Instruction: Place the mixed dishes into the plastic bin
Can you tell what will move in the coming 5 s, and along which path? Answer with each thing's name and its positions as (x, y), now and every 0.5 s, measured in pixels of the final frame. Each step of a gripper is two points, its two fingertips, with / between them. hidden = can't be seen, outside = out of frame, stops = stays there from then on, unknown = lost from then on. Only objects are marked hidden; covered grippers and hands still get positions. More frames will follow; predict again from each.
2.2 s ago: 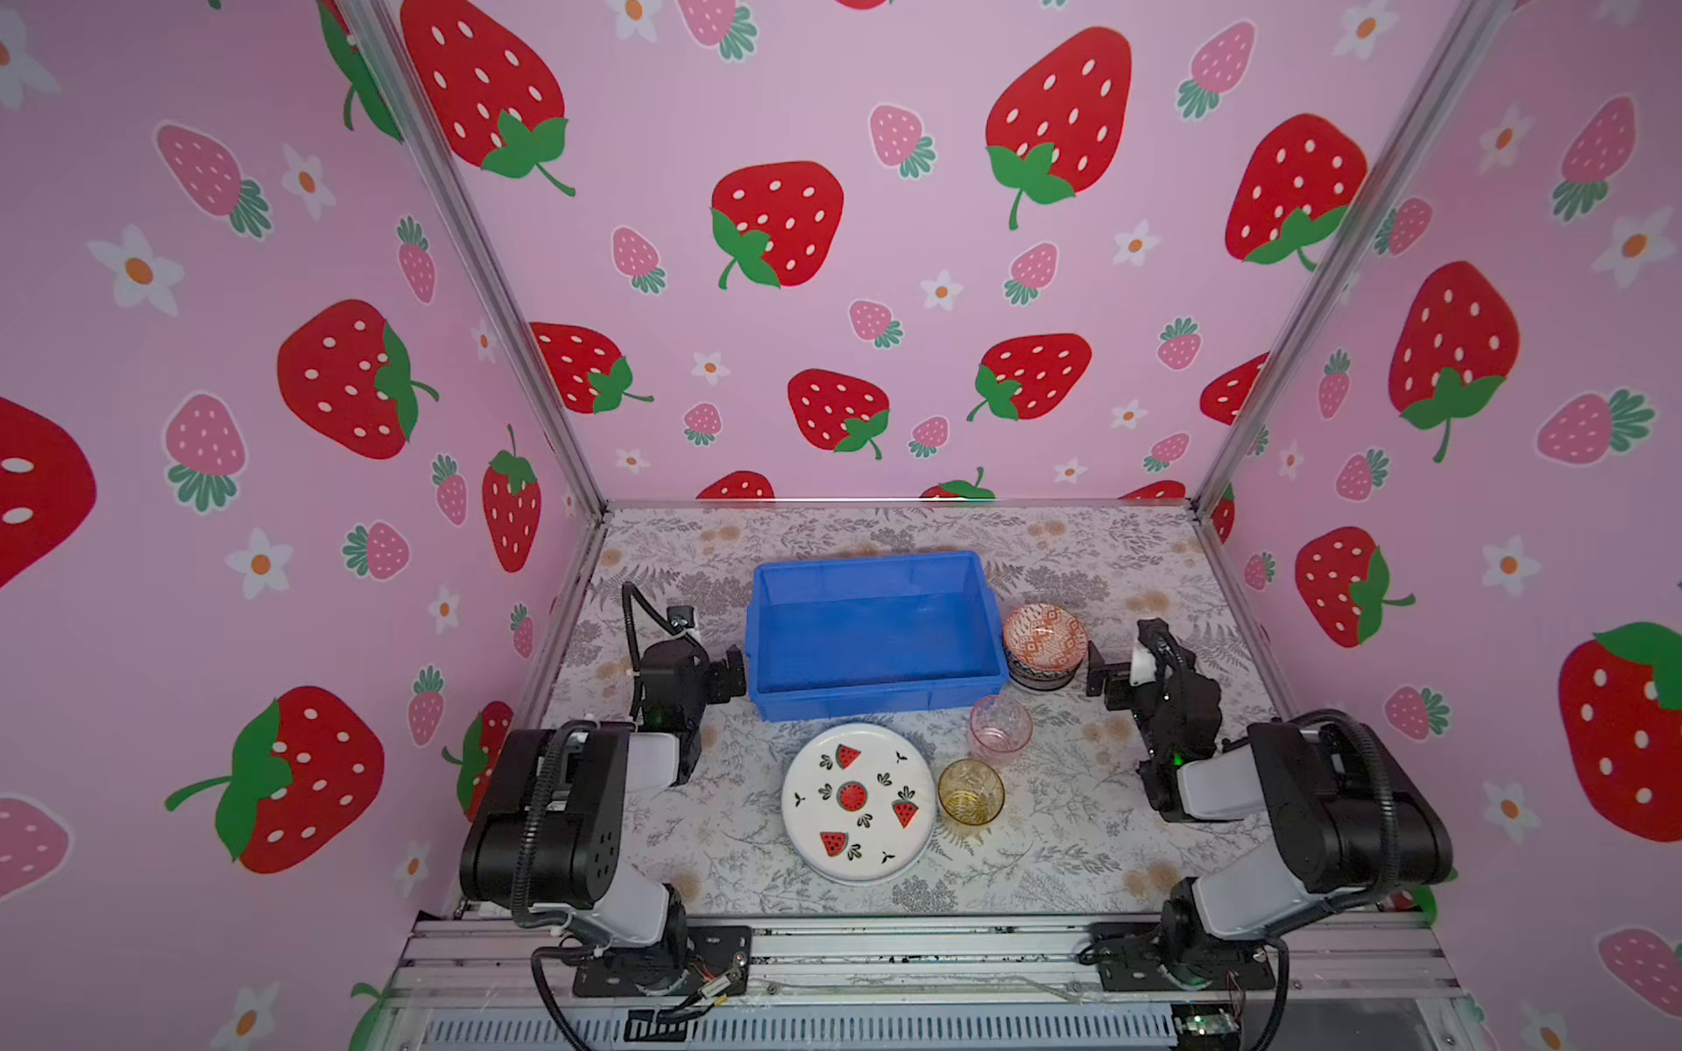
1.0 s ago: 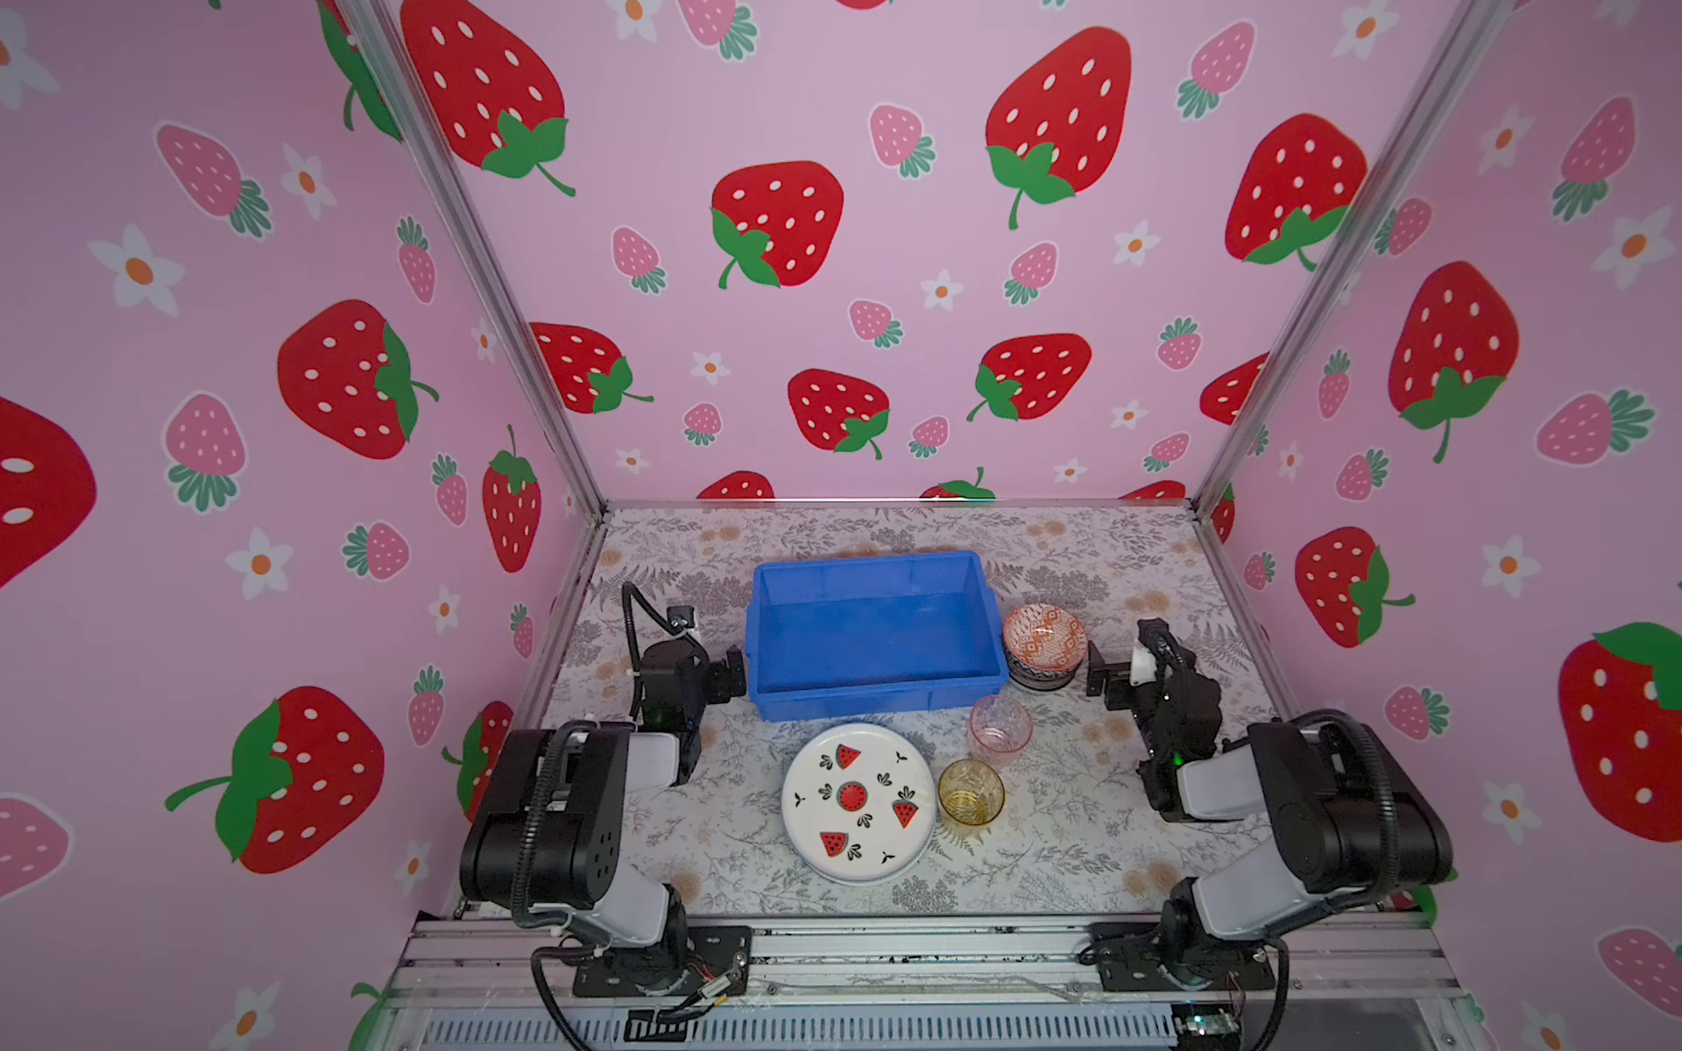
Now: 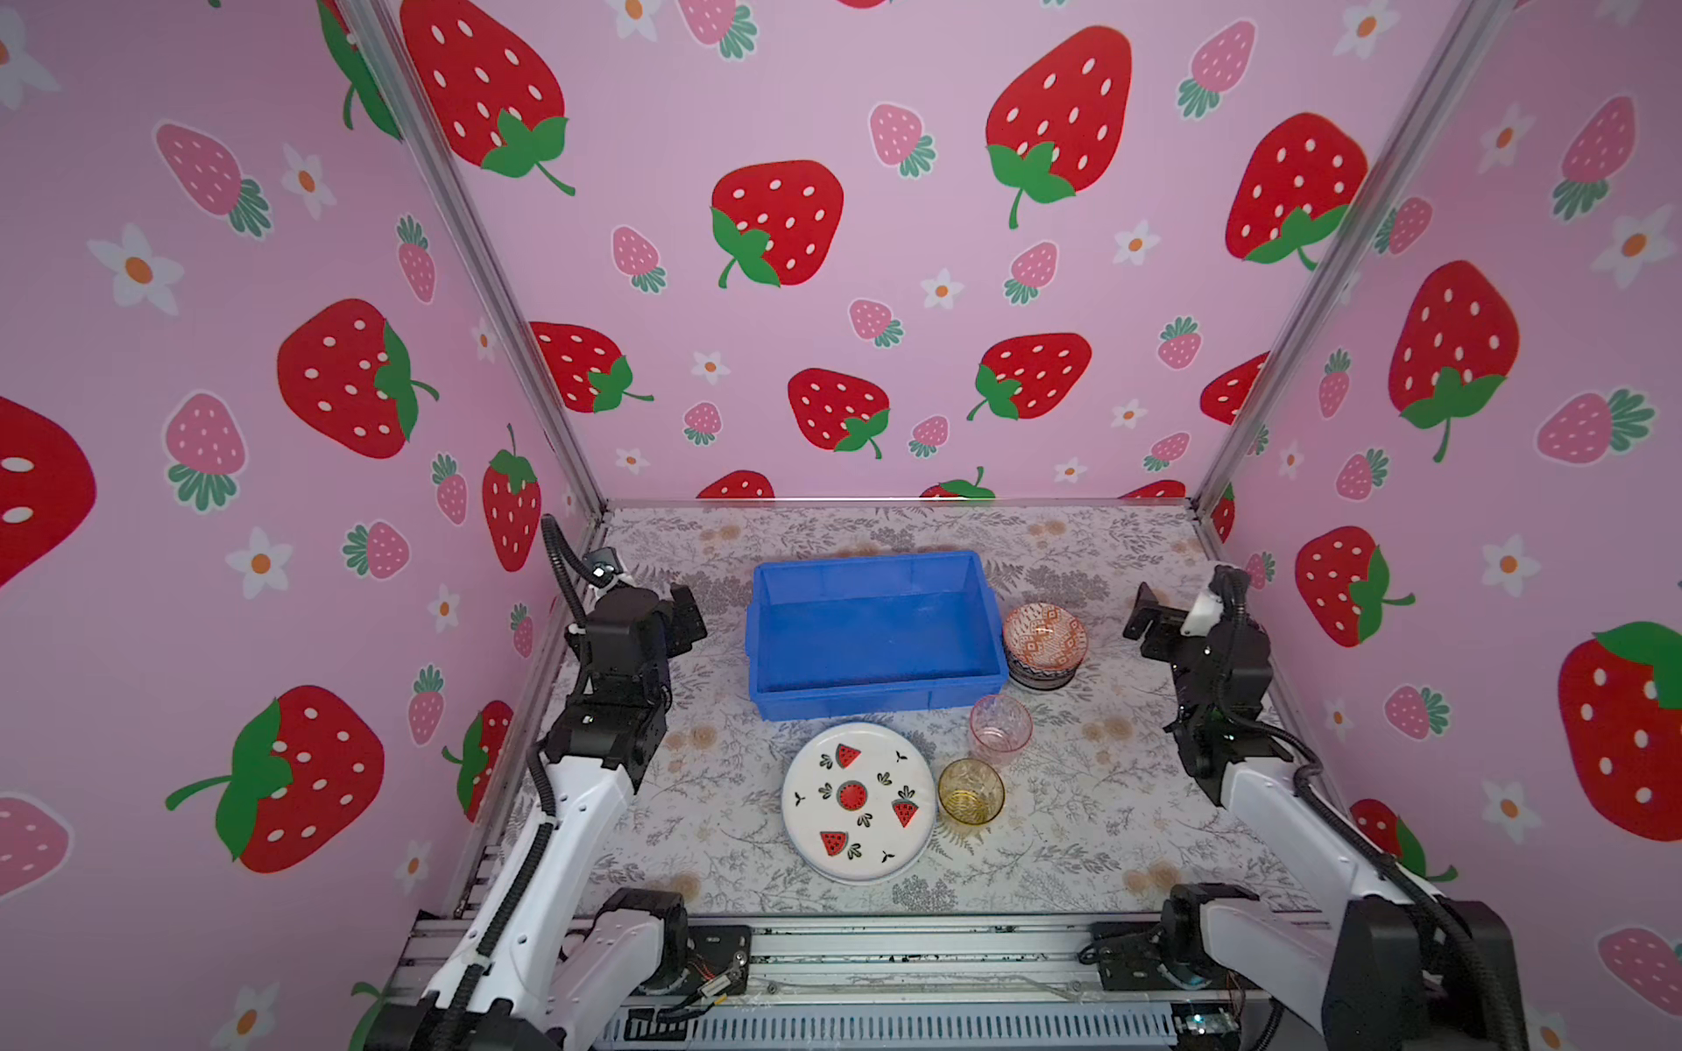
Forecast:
pink translucent cup: (999, 730) (999, 730) (999, 730) (999, 730) (999, 730) (1000, 730) (1001, 730) (987, 690) (971, 647) (955, 605) (949, 596)
robot's left gripper: (598, 615)/(672, 589) (604, 605)/(681, 581) (699, 574)/(770, 566) (737, 575)/(804, 573) (754, 583)/(821, 585) (757, 584)/(824, 586) (758, 585)/(825, 588) (758, 586)/(824, 590) (752, 591)/(820, 594) stops
robot's right gripper: (1150, 583)/(1218, 600) (1140, 557)/(1205, 579) (1055, 636)/(1110, 638) (1018, 704)/(1059, 703) (1008, 727)/(1040, 727) (1019, 724)/(1035, 724) (1023, 722)/(1027, 722) (1023, 706)/(1025, 705) (1017, 653)/(1019, 653) (982, 584)/(984, 584) (972, 565)/(974, 565)

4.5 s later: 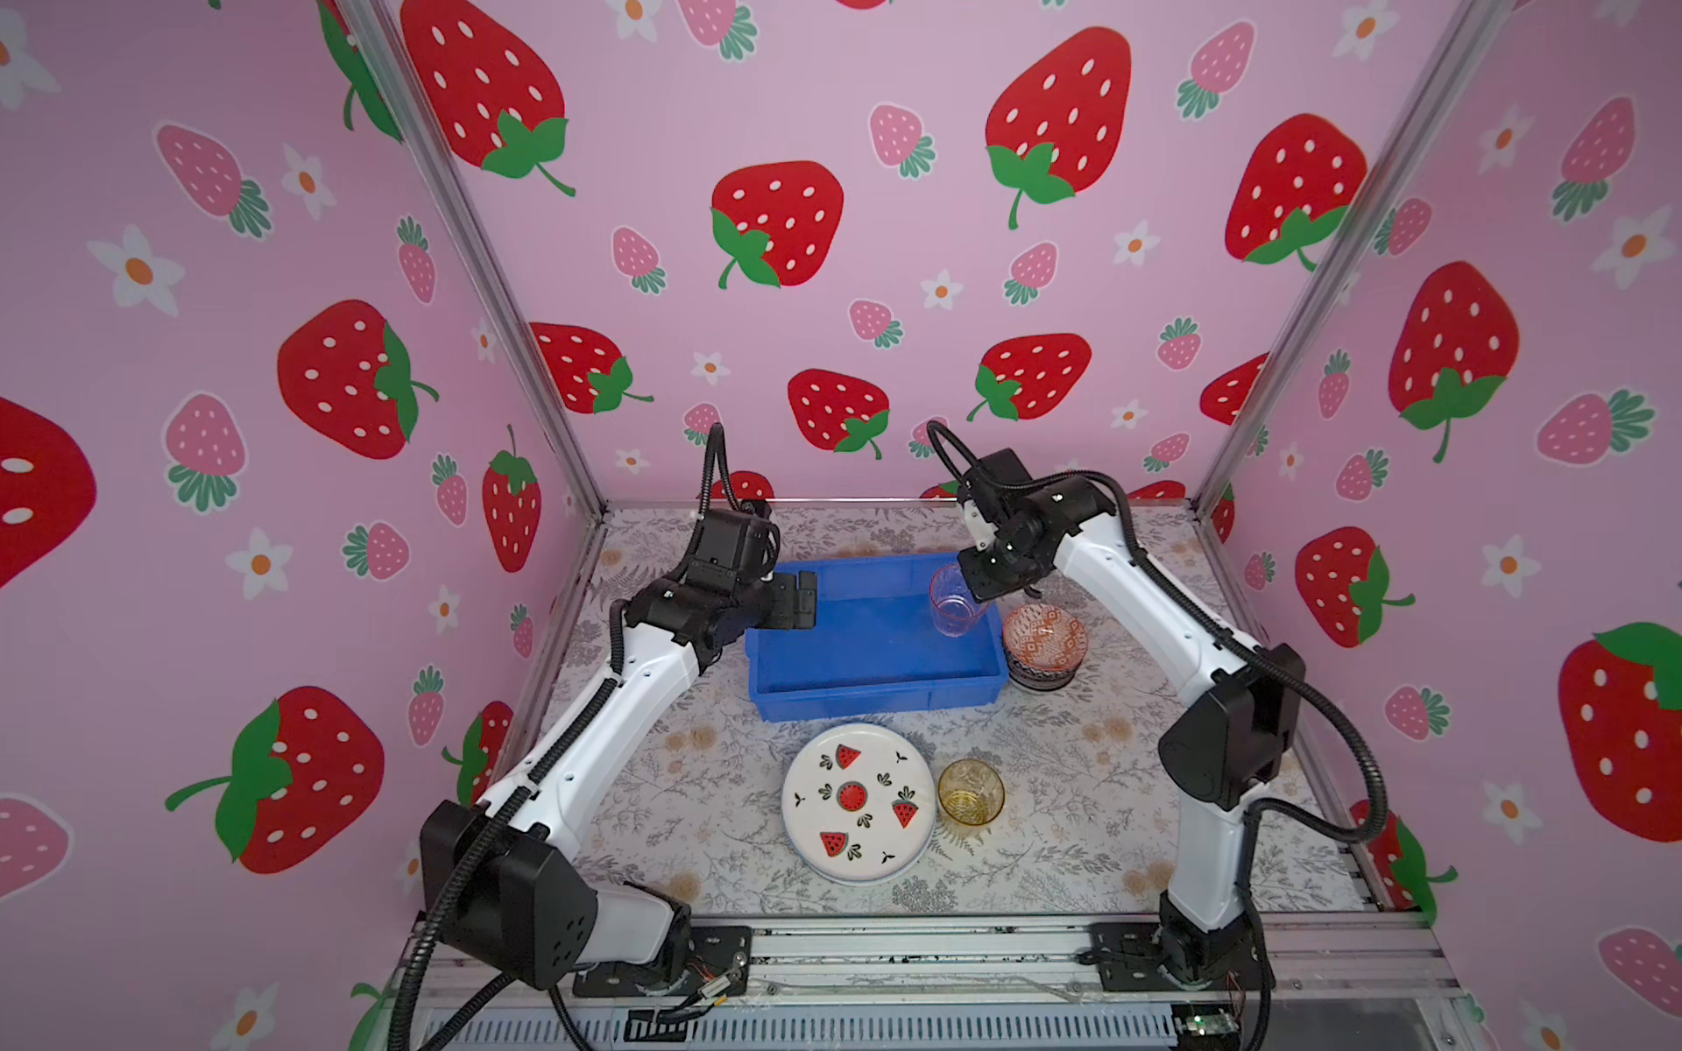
robot's left gripper: (744, 590)/(812, 594) (743, 592)/(811, 596) (745, 597)/(812, 600) (745, 597)/(812, 601) (744, 597)/(812, 601) (744, 597)/(812, 601) (739, 597)/(806, 599) (747, 603)/(816, 598) (864, 716)/(937, 725) (910, 772)/(964, 787) (928, 776)/(962, 785)
robot's right gripper: (980, 581)/(982, 580) (974, 566)/(975, 565) (973, 567)/(975, 567) (965, 565)/(967, 565) (964, 571)/(967, 571) (960, 566)/(970, 565) (952, 559)/(990, 554) (989, 540)/(1053, 532) (1064, 587)/(1129, 592) (1084, 596)/(1149, 603) (1085, 598)/(1150, 604)

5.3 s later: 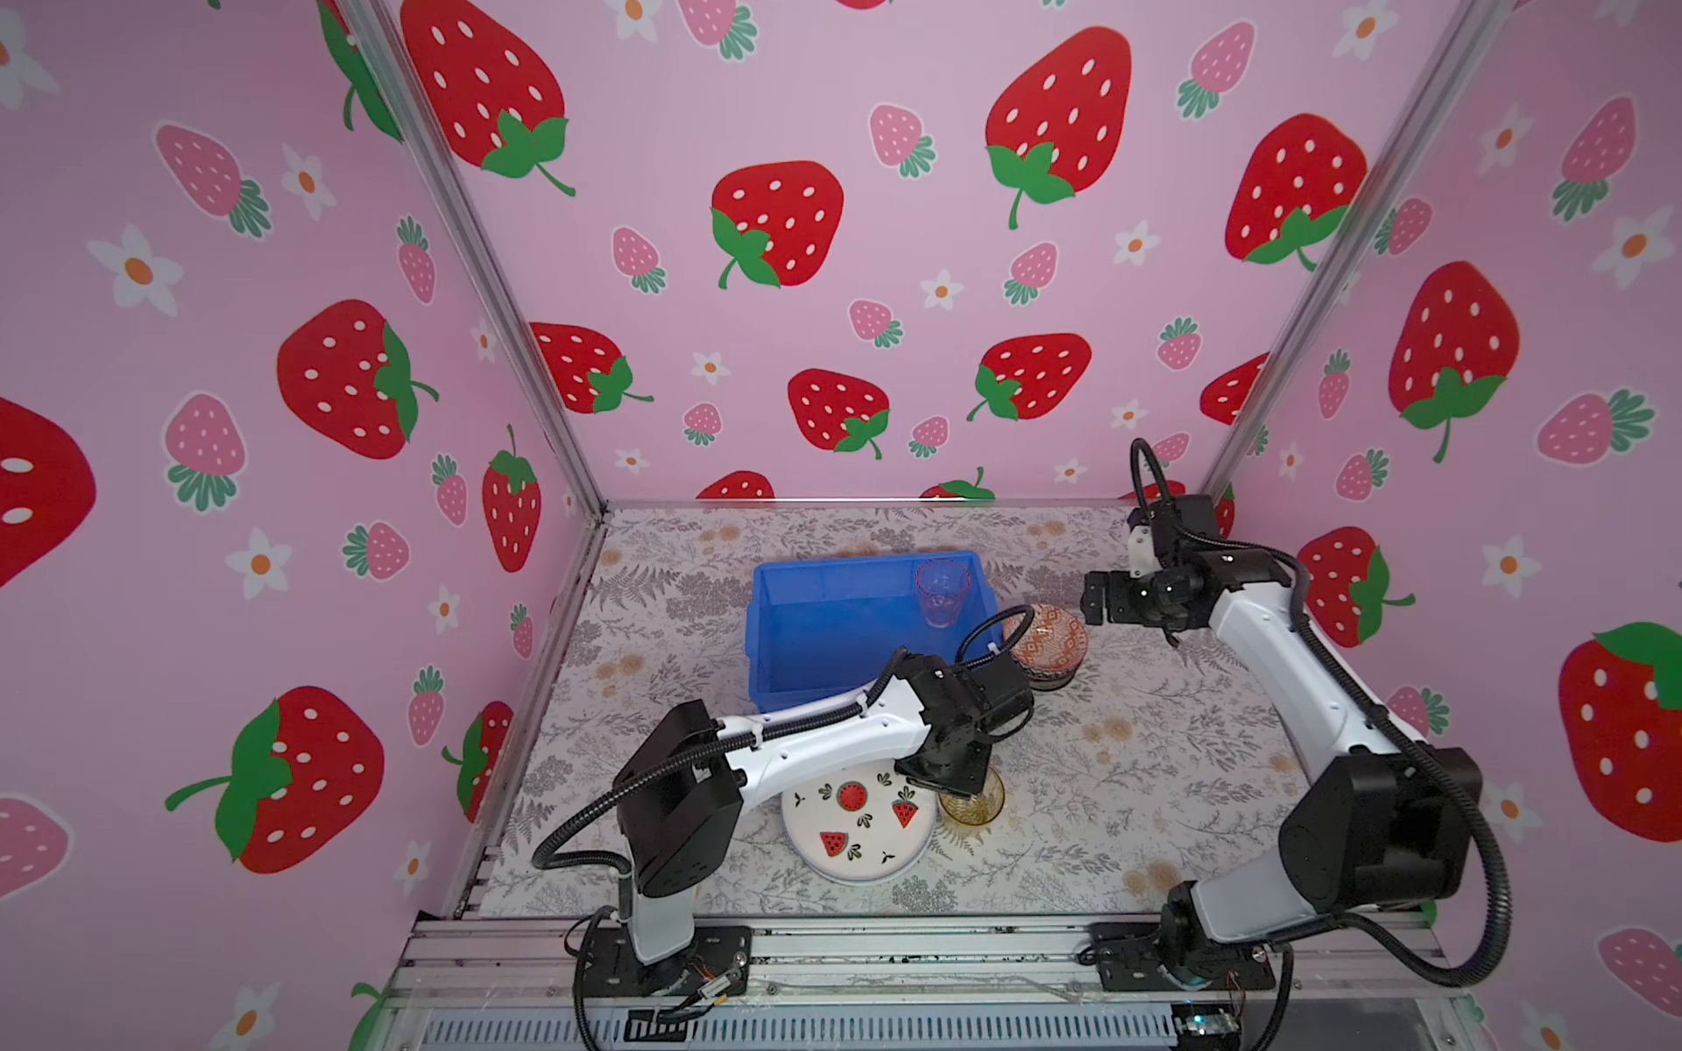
yellow translucent cup: (970, 796) (973, 799) (979, 794) (974, 719) (940, 595) (925, 552) (941, 551) (941, 555) stops
robot's left gripper: (936, 781)/(960, 788) (939, 789)/(952, 792) (940, 791)/(944, 792) (946, 722)/(950, 723) (906, 567)/(910, 567) (902, 534)/(905, 534) (915, 550)/(918, 549) stops

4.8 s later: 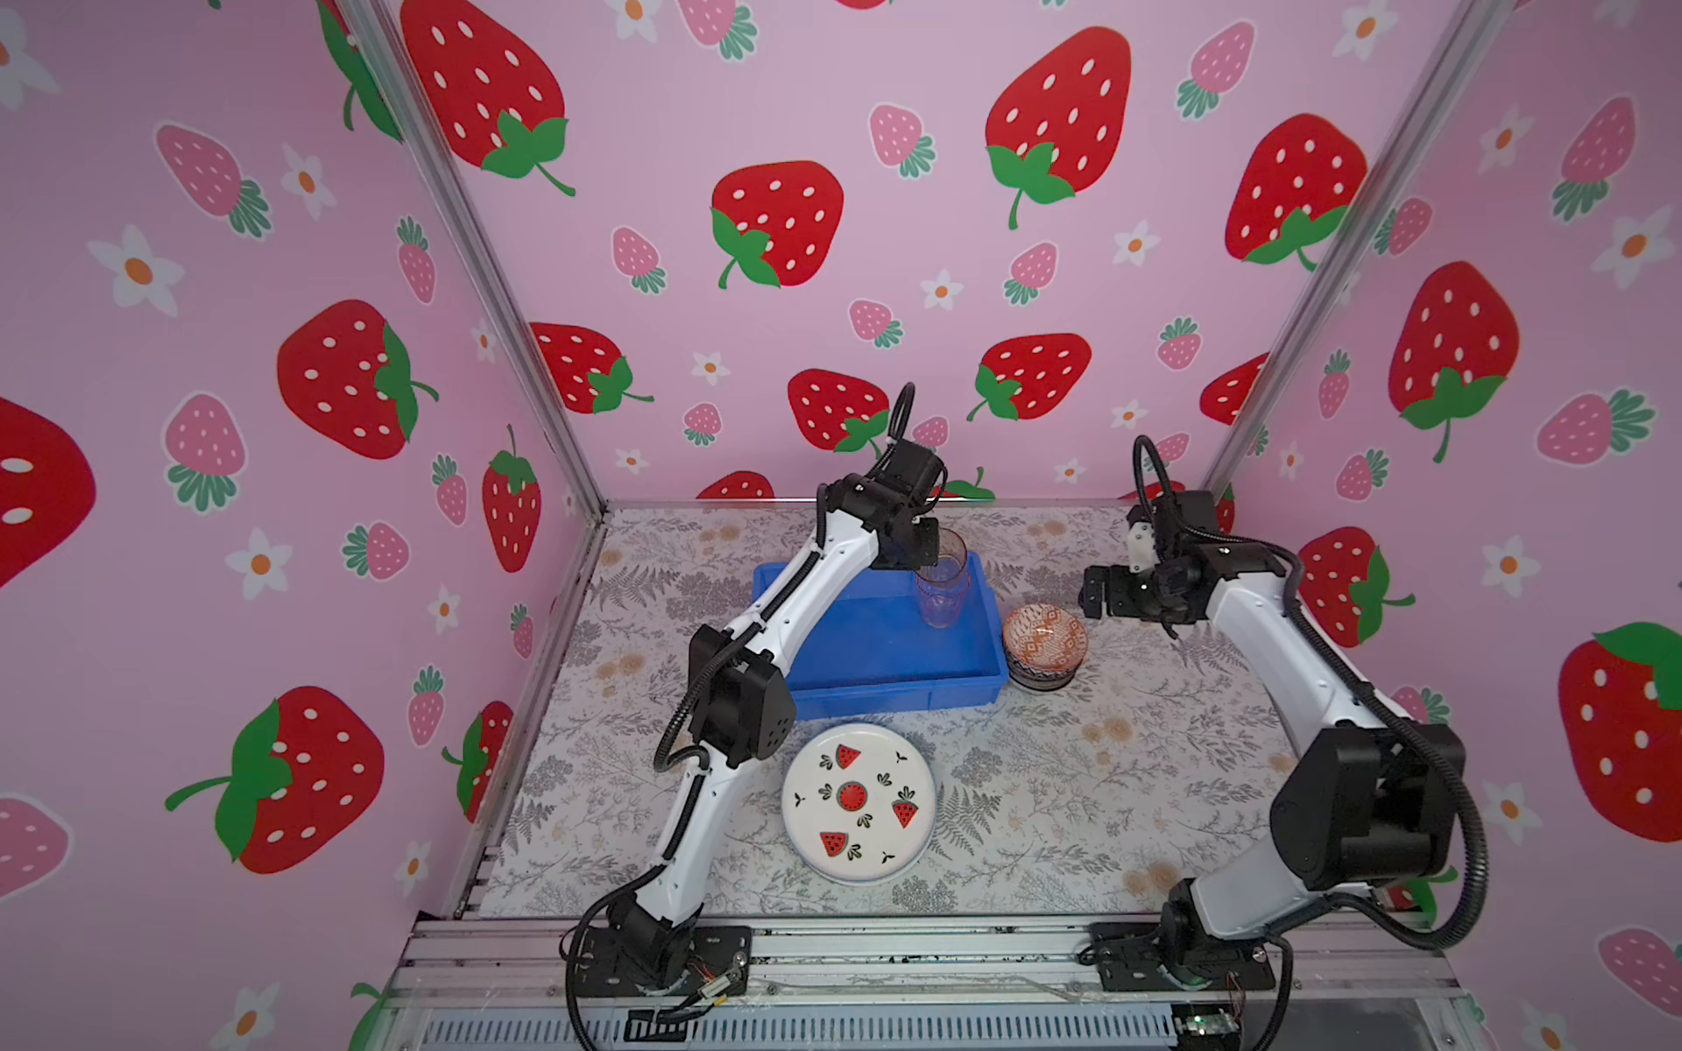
robot's left gripper: (915, 557)/(917, 557) (915, 558)/(918, 558) (916, 566)/(919, 566) (910, 568)/(932, 568) (894, 559)/(953, 558) (839, 540)/(910, 537) (723, 685)/(797, 663) (715, 784)/(786, 756) (725, 795)/(792, 766) (749, 798)/(810, 768) (760, 789)/(820, 763)
robot's right gripper: (1083, 593)/(1145, 600) (1083, 593)/(1145, 601) (1082, 594)/(1145, 601) (1082, 594)/(1144, 601) (1079, 594)/(1140, 602) (1055, 586)/(1116, 589) (967, 703)/(1022, 694) (915, 787)/(966, 776) (892, 779)/(940, 774) (887, 775)/(936, 771) (905, 764)/(953, 761)

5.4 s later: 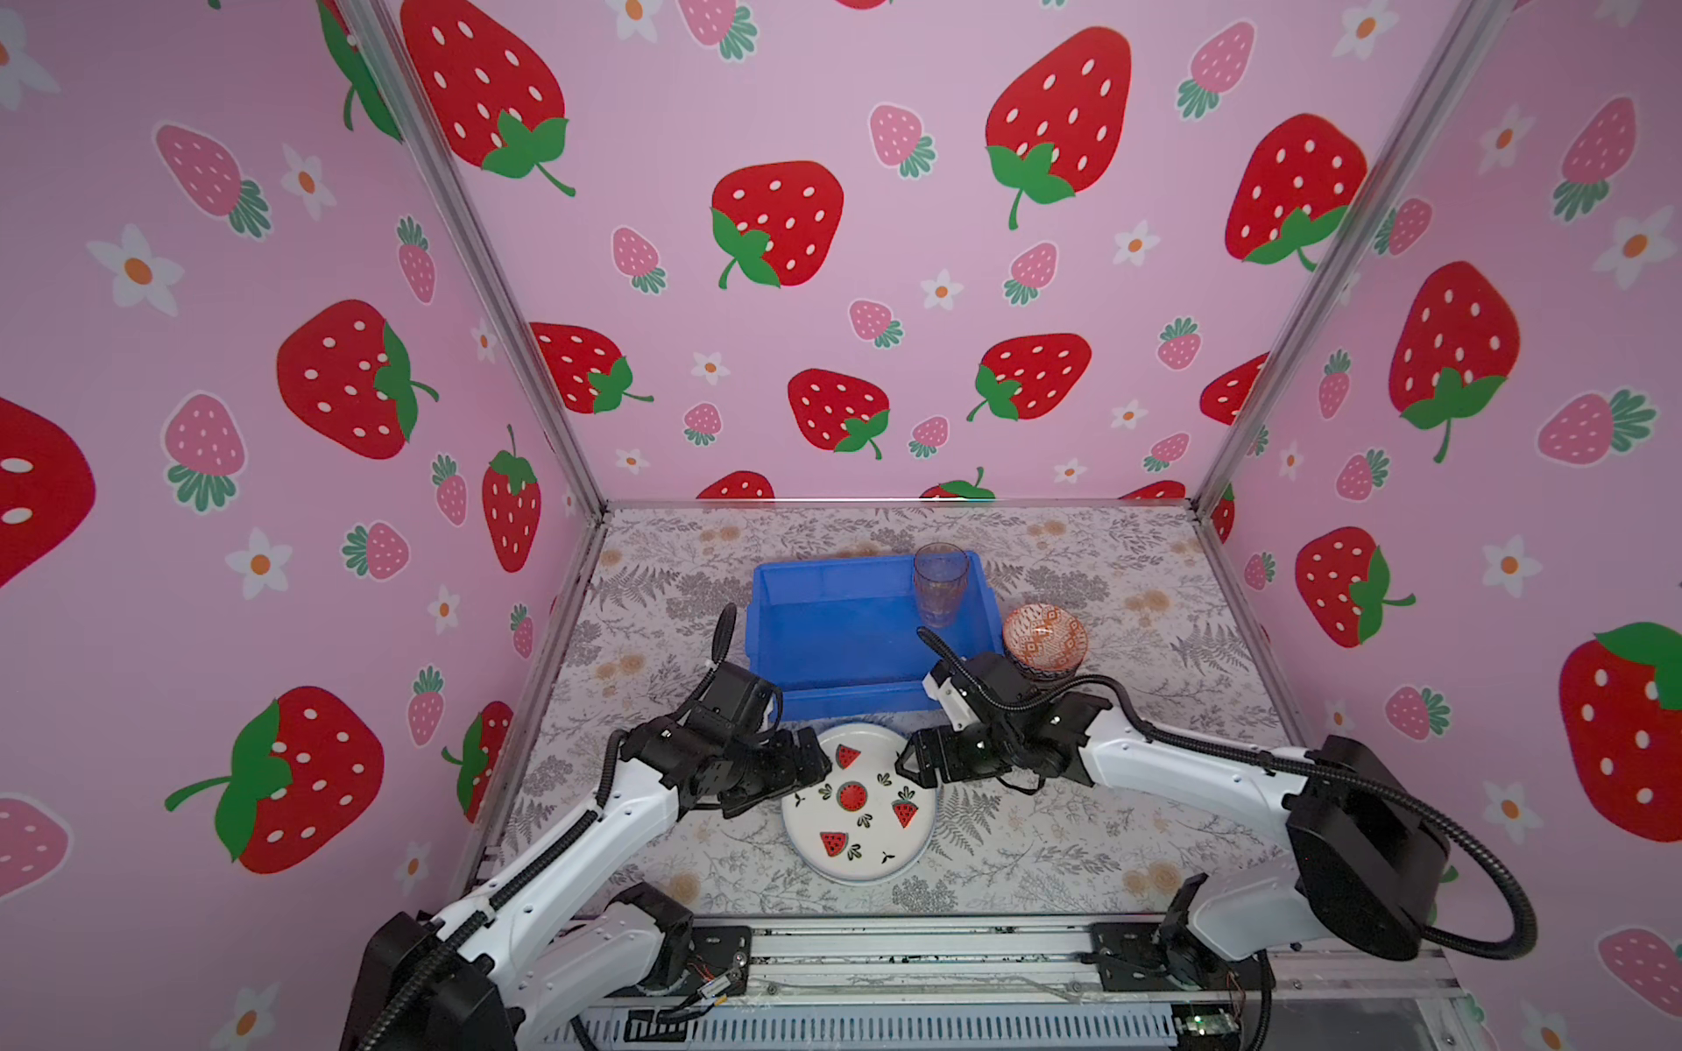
robot's left gripper: (768, 793)/(828, 767) (775, 803)/(832, 775) (782, 804)/(837, 774) (780, 808)/(835, 777) (764, 815)/(822, 786) (776, 809)/(833, 779) (781, 812)/(839, 784) (796, 812)/(855, 787) stops

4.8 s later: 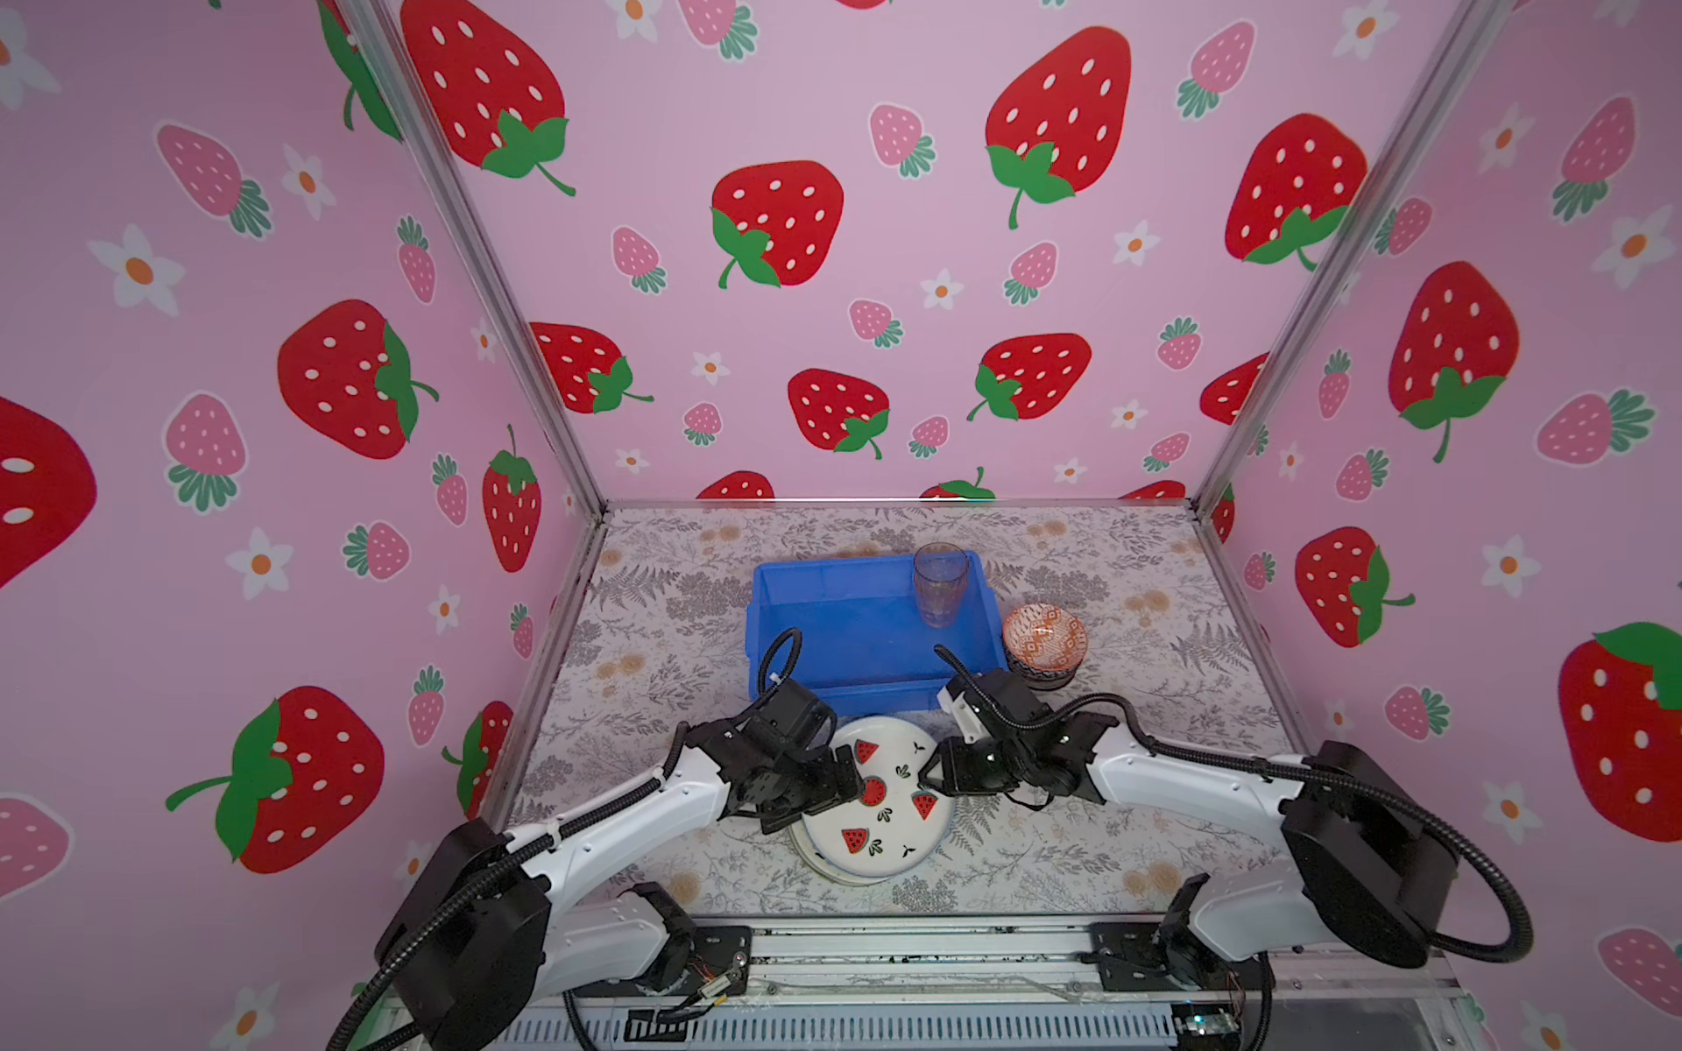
white watermelon-pattern plate: (875, 794) (875, 791) (875, 791) (883, 787) (864, 736) (840, 661) (828, 617) (835, 611) (830, 616) (828, 625) (830, 639)
robot's left gripper: (803, 813)/(862, 789) (805, 813)/(864, 789) (803, 811)/(862, 788) (800, 788)/(859, 762) (758, 731)/(816, 702) (723, 667)/(779, 634) (709, 598)/(763, 568) (721, 583)/(772, 556) (719, 586)/(770, 559) stops
robot's right gripper: (917, 778)/(932, 779) (915, 775)/(924, 776) (914, 769)/(918, 769) (929, 768)/(933, 769) (914, 719)/(917, 720) (882, 640)/(886, 641) (872, 603)/(875, 605) (874, 600)/(878, 602) (867, 607)/(871, 609) (865, 616)/(869, 618) (864, 630)/(868, 633)

